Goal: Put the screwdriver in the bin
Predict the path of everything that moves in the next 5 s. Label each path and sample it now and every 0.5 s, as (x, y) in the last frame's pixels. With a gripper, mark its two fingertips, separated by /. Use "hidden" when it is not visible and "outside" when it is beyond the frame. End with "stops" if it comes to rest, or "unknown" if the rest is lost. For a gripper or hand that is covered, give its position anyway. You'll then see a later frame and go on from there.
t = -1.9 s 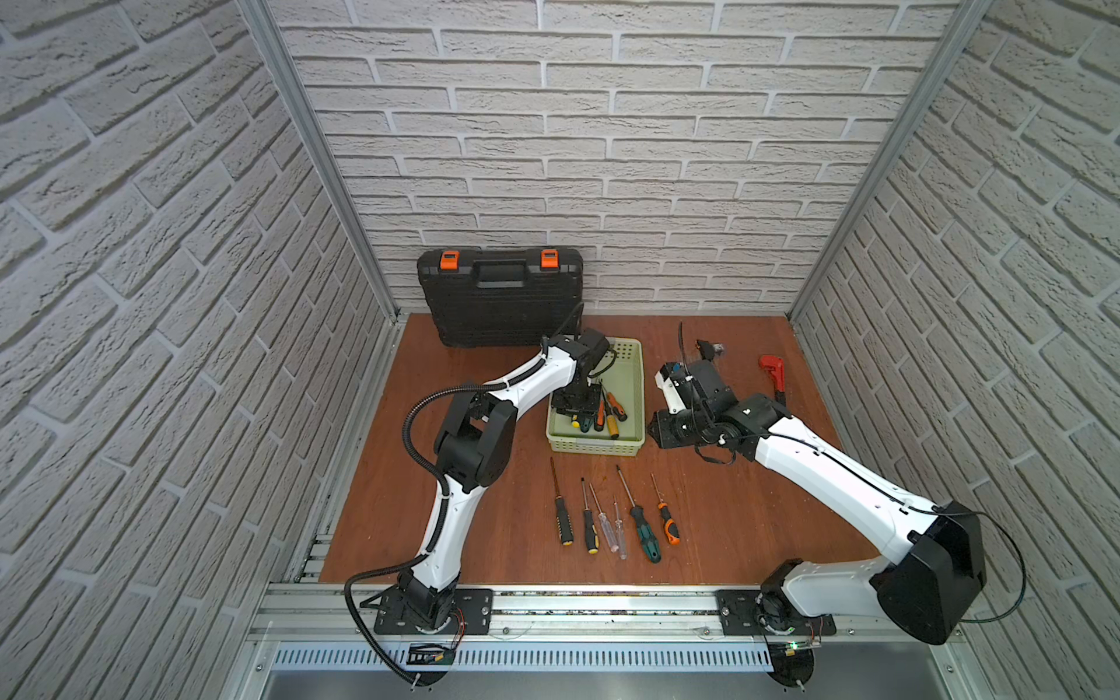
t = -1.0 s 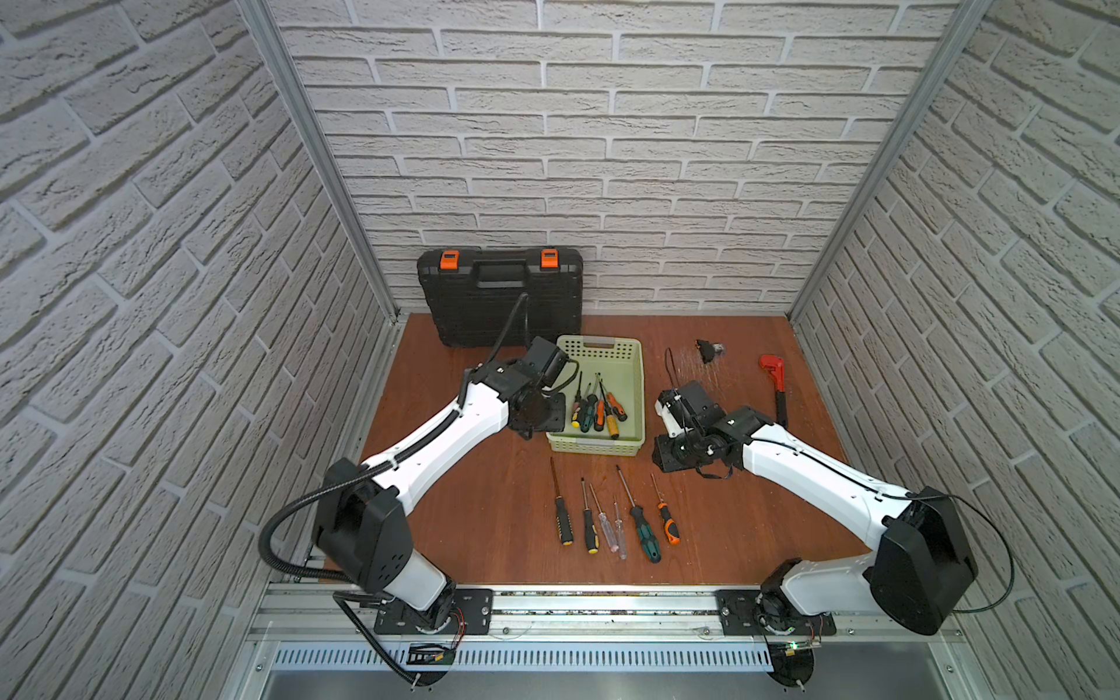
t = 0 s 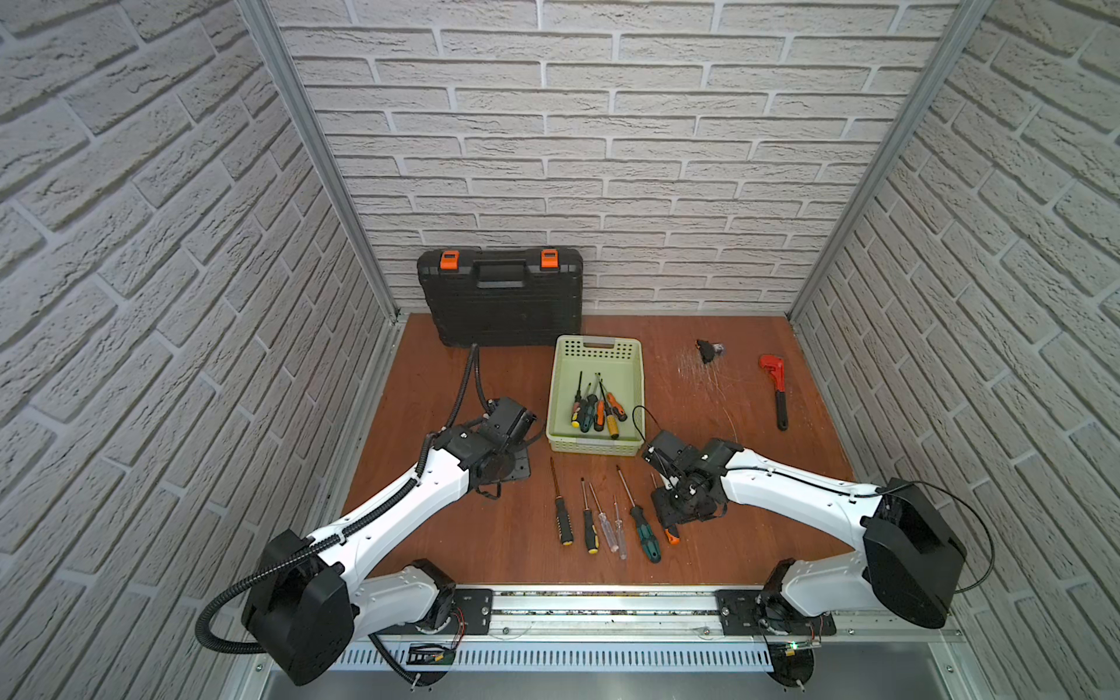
orange and black screwdriver: (667, 516) (667, 516) (668, 516) (680, 490) (627, 436) (603, 420) stops
robot's left gripper: (499, 467)/(522, 463) (500, 465)/(522, 461) (496, 464)/(519, 459) (493, 460)/(515, 454) (484, 461)/(507, 453) (479, 462)/(501, 454) (476, 462)/(499, 454) (476, 462)/(499, 454) (491, 466)/(513, 459) (539, 500)/(559, 497) (552, 518)/(572, 514)
robot's right gripper: (660, 520)/(683, 513) (661, 529)/(674, 526) (662, 528)/(672, 526) (676, 504)/(685, 504) (613, 411)/(622, 410) (594, 419)/(602, 419) (596, 418)/(605, 418) (596, 420)/(606, 419) (587, 401)/(598, 399) (596, 387)/(607, 386) (600, 399)/(611, 397)

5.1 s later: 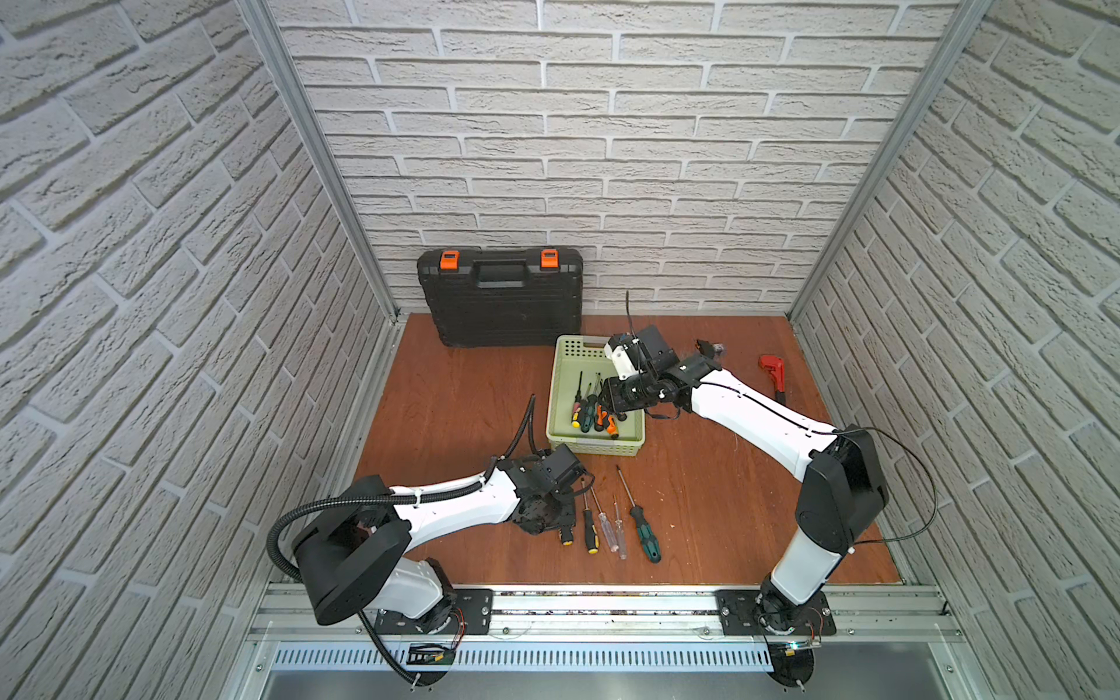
long black and yellow screwdriver: (562, 511) (560, 513) (538, 510) (537, 464) (562, 397) (571, 404) (567, 408) stops
robot's left gripper: (551, 522)/(571, 519) (556, 522)/(567, 520) (537, 523)/(549, 521) (512, 456)/(524, 453) (561, 398)/(572, 400) (570, 403)/(580, 405) (566, 406)/(576, 408) (562, 409)/(572, 411) (561, 401)/(576, 402) (552, 398)/(570, 398) (513, 433)/(534, 430)
robot's right gripper: (600, 400)/(611, 399) (605, 410)/(615, 409) (607, 409)/(617, 407) (611, 409)/(622, 408) (618, 403)/(628, 402) (624, 411)/(635, 409) (625, 413)/(636, 411) (624, 416)/(634, 414) (626, 421)/(638, 419) (638, 439)/(651, 436) (647, 503)/(665, 497)

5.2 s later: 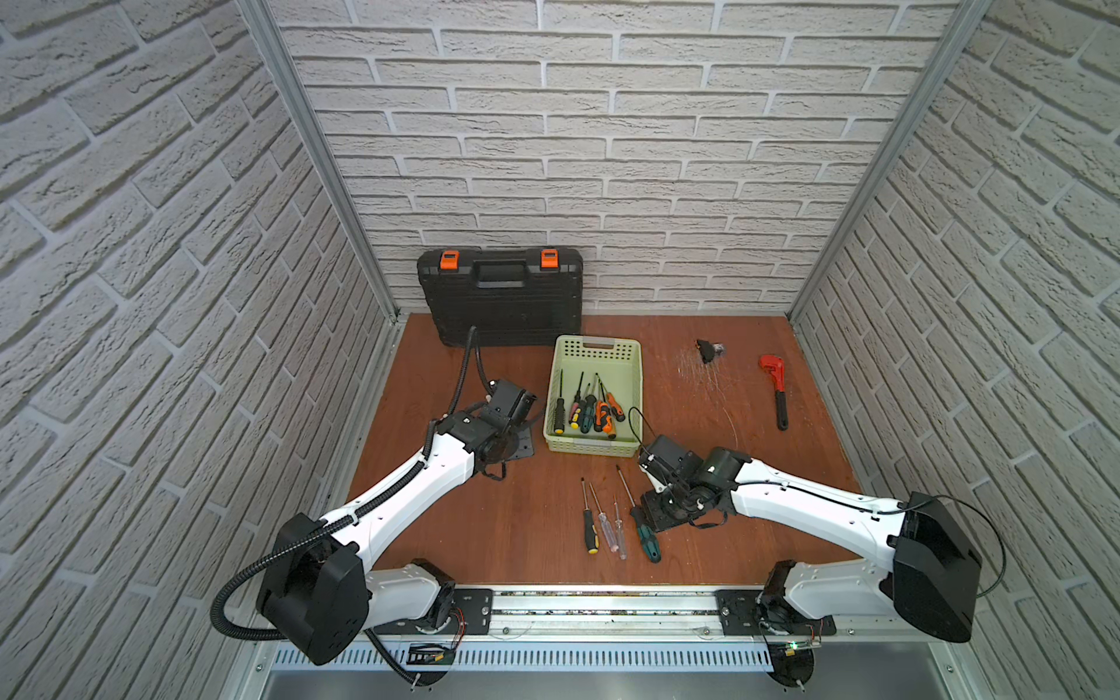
green and black screwdriver: (642, 527) (642, 527) (641, 528) (639, 528) (639, 516) (639, 504) (632, 472) (615, 410) stops
robot's left gripper: (504, 445)/(525, 441) (503, 444)/(524, 439) (501, 445)/(522, 440) (497, 444)/(518, 439) (492, 439)/(514, 434) (494, 430)/(515, 425) (489, 425)/(510, 420) (478, 429)/(500, 423) (472, 434)/(494, 428) stops
robot's right gripper: (645, 521)/(662, 515) (632, 525)/(650, 518) (629, 524)/(641, 520) (629, 528)/(641, 524) (638, 528)/(647, 525) (655, 539)/(664, 534) (619, 449)/(628, 448) (606, 400)/(615, 400) (613, 402)/(622, 401) (615, 404)/(624, 402) (616, 411)/(625, 409)

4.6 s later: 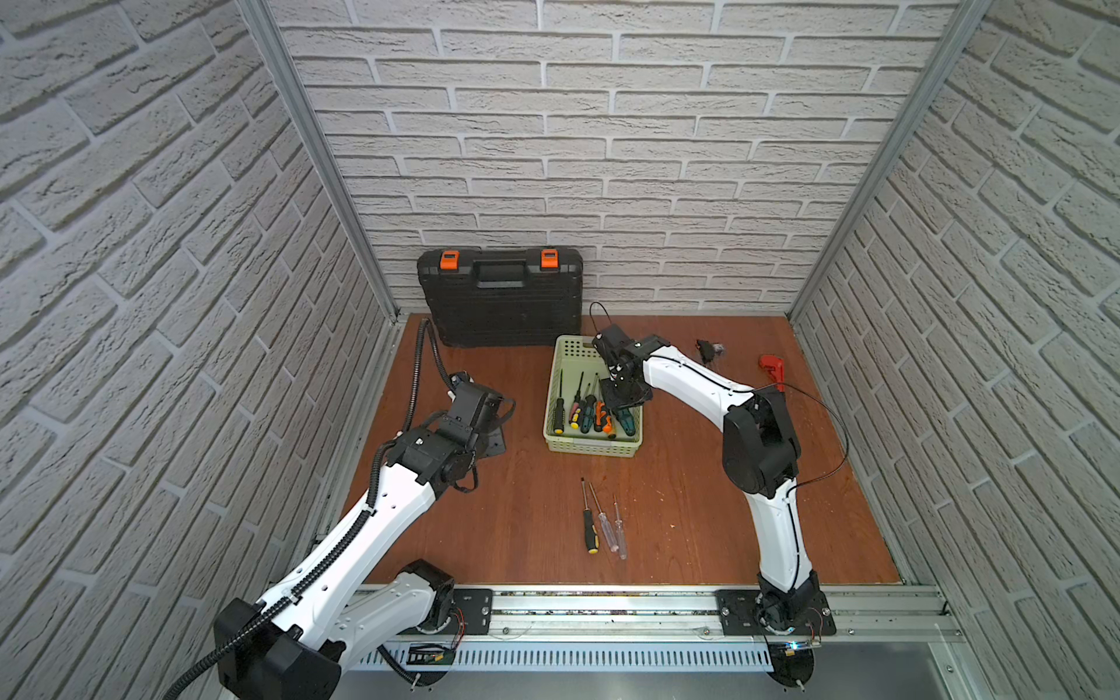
short black and yellow screwdriver: (590, 523) (590, 523) (590, 523) (590, 523) (590, 523) (590, 523) (590, 523) (589, 524) (588, 525) (571, 525) (555, 496)
robot's left gripper: (472, 435)/(494, 429) (470, 434)/(493, 428) (477, 437)/(499, 432) (535, 471)/(554, 470) (571, 515)/(589, 518) (577, 527)/(598, 530) (580, 531)/(598, 534) (584, 533)/(594, 534) (584, 533)/(595, 534) (566, 532)/(576, 533) (547, 512)/(557, 514)
robot's right gripper: (616, 405)/(625, 403) (616, 412)/(625, 409) (610, 407)/(623, 404) (606, 385)/(620, 382) (612, 402)/(625, 399) stops

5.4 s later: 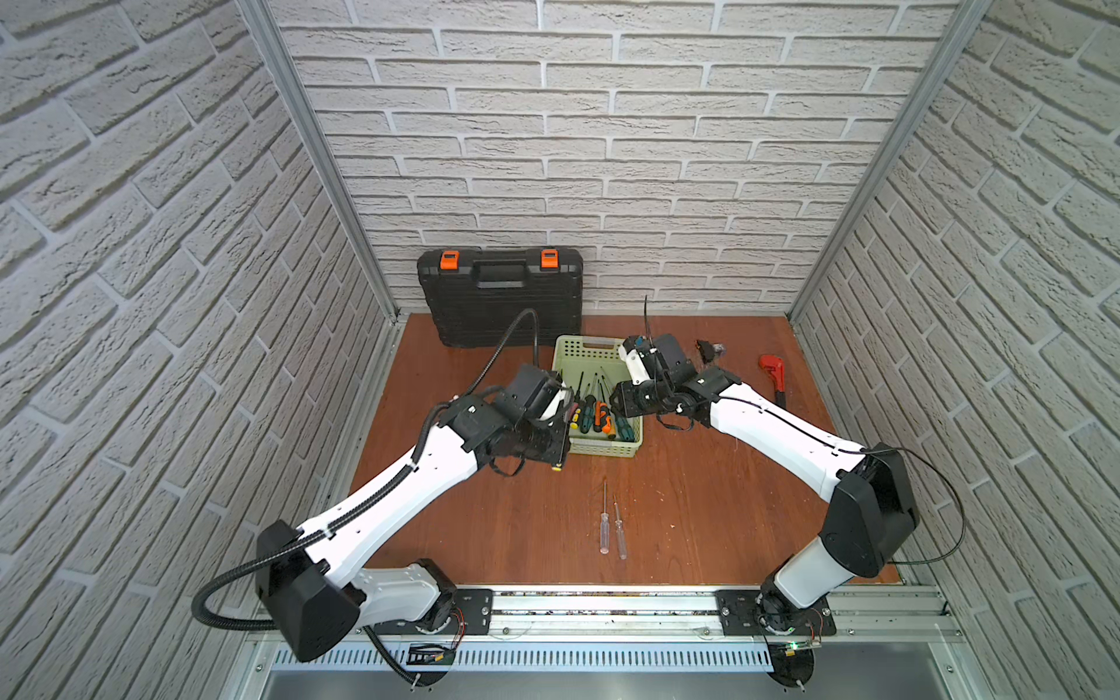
short black and yellow screwdriver: (560, 443) (564, 423) (568, 410) stops
robot's left gripper: (559, 447)/(569, 449) (564, 405)/(574, 406) (559, 412)/(568, 414) (560, 410)/(573, 413) (557, 401)/(573, 402) (525, 415)/(545, 414) (512, 419)/(532, 417) stops
robot's right gripper: (610, 401)/(622, 399) (619, 412)/(630, 411) (615, 425)/(627, 421) (622, 447)/(634, 443) (619, 466)/(631, 462) (621, 520)/(636, 516) (620, 525)/(635, 521) (613, 526)/(626, 523) (615, 530)/(624, 527) (615, 534)/(619, 532) (624, 531)/(627, 530)

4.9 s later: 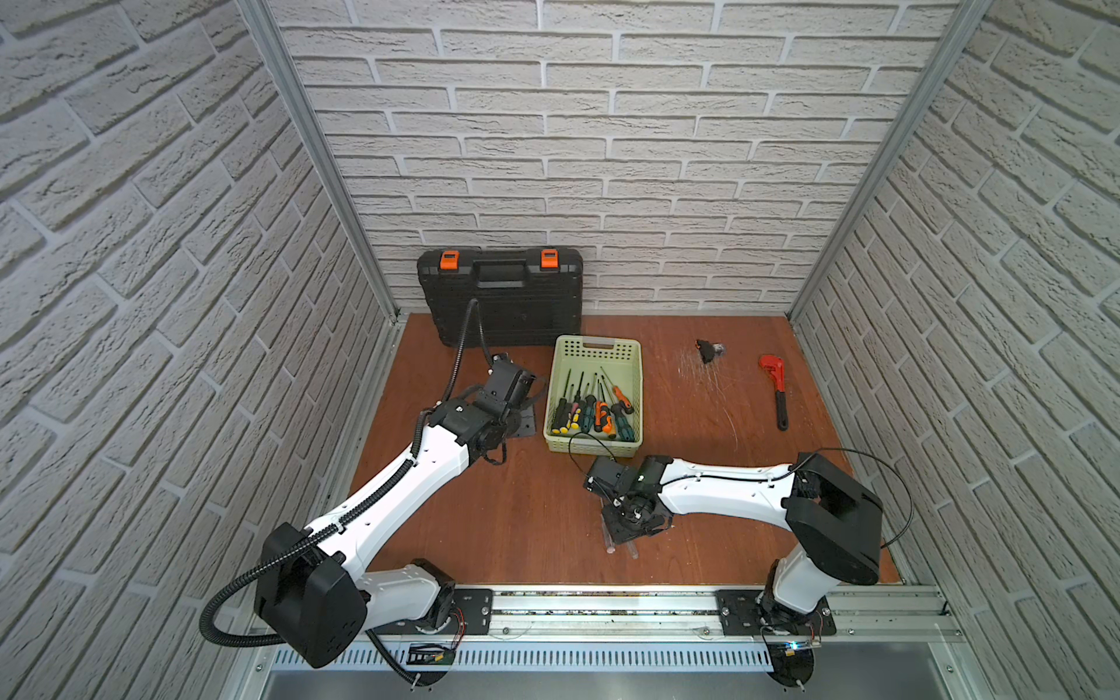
small clear-handled screwdriver: (628, 535) (620, 490) (612, 445) (606, 411) stops
robot's left gripper: (507, 416)/(528, 414) (504, 416)/(525, 414) (504, 422)/(524, 419) (508, 428)/(528, 425) (506, 428)/(526, 424) (517, 433)/(539, 431) (562, 479)/(584, 482) (590, 525)/(612, 528) (596, 534)/(617, 537) (603, 538)/(617, 540) (605, 541)/(611, 542)
robot's right gripper: (622, 532)/(626, 531) (620, 514)/(624, 513) (608, 434)/(611, 434) (593, 402)/(596, 402) (591, 413)/(594, 413) (588, 409)/(598, 408) (610, 387)/(622, 386) (645, 415)/(657, 415) stops

